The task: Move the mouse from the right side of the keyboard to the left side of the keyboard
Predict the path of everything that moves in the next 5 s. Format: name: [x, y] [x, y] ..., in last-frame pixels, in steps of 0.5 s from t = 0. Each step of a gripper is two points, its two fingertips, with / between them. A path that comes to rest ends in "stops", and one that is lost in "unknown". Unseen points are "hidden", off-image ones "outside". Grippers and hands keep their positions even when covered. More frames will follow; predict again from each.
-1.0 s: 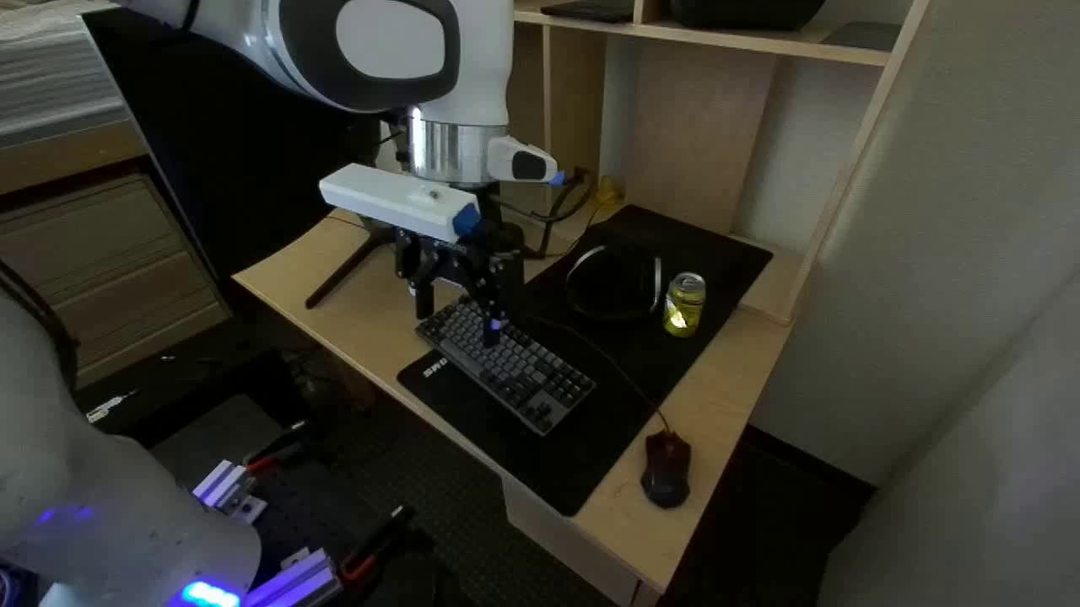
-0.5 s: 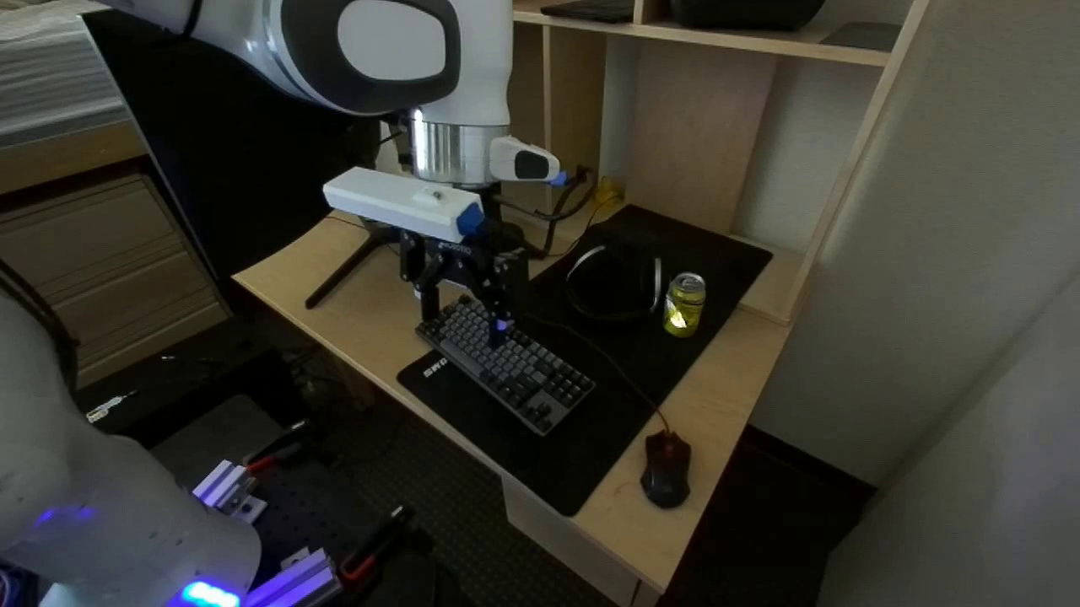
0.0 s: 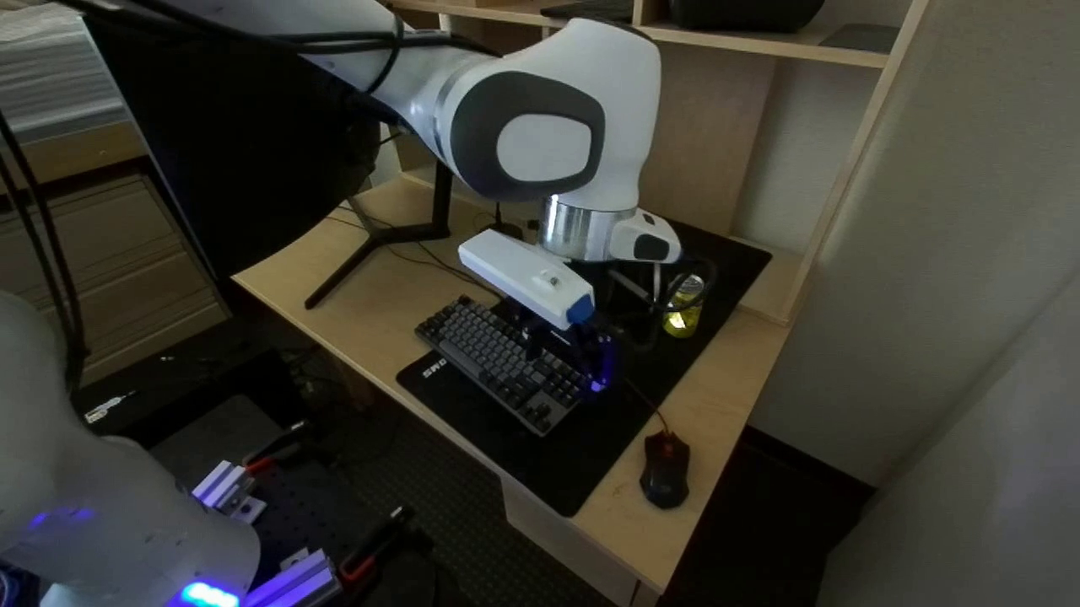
black and red computer mouse: [667, 469] [667, 469] [667, 469] [667, 469] [667, 469] [667, 469] [667, 469] [667, 469] [660, 430] [635, 364] [584, 290]
gripper: [592, 398]/[538, 360] [611, 410]/[560, 372] [673, 435]/[629, 392] [675, 445]/[620, 415] [710, 449]/[649, 432] [701, 459]/[641, 449] [701, 462]/[641, 453] [694, 472]/[641, 459] [687, 466]/[644, 456] [665, 362]/[622, 350] [624, 297]/[576, 280]

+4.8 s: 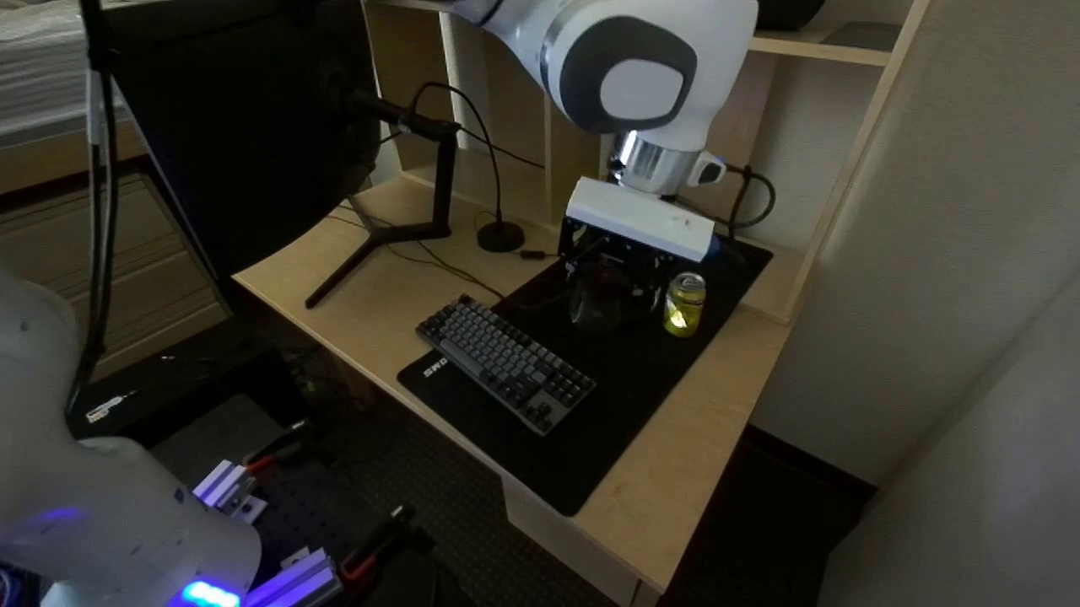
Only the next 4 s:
black and red computer mouse: [601, 295] [560, 282] [440, 258] [388, 259] [338, 270] [360, 289] [373, 302] [385, 313] [391, 320]
gripper: [625, 307]/[579, 291] [591, 296]/[546, 279] [461, 265]/[421, 250] [427, 268]/[387, 253] [347, 277]/[307, 263] [379, 293]/[344, 280] [386, 307]/[353, 295] [405, 324]/[375, 311] [411, 324]/[375, 310]

